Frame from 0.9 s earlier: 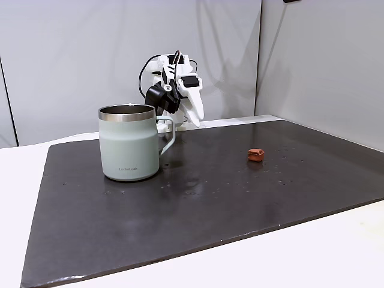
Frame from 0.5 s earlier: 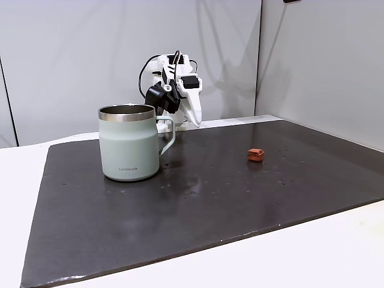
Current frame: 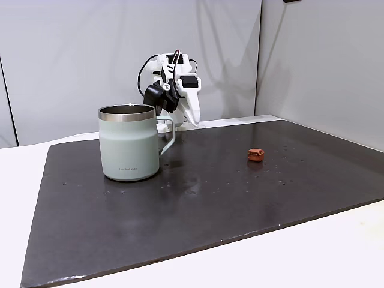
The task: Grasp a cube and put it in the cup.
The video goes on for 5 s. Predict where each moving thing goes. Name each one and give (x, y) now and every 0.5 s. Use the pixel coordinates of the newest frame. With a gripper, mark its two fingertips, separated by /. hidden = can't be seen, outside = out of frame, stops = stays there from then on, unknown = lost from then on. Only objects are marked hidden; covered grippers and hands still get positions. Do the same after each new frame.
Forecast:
small reddish-brown cube: (256, 155) (256, 155) (256, 155) (256, 155) (256, 155) (256, 155) (256, 155) (256, 155) (255, 154) (253, 154) (267, 109)
gripper: (196, 127)/(196, 127) (207, 102)/(207, 102) (218, 112)/(218, 112) (236, 127)/(236, 127) (251, 131)/(251, 131) (251, 135)/(258, 136) (251, 140)/(268, 143) (247, 155)/(264, 160) (250, 160)/(263, 164) (251, 158)/(257, 160) (264, 117)/(271, 116)

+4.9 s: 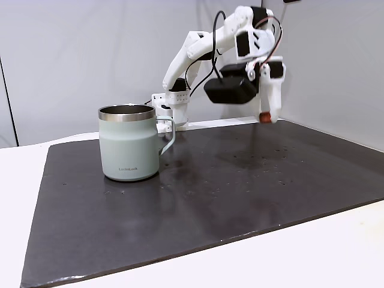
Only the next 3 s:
small reddish-brown cube: (266, 117) (272, 75) (215, 65) (150, 68) hidden hidden hidden
gripper: (262, 126)/(268, 126) (267, 85)/(273, 81) (224, 74)/(228, 70) (131, 80)/(127, 76) (118, 83)/(113, 79) (119, 87)/(104, 79) (127, 89)/(115, 82)

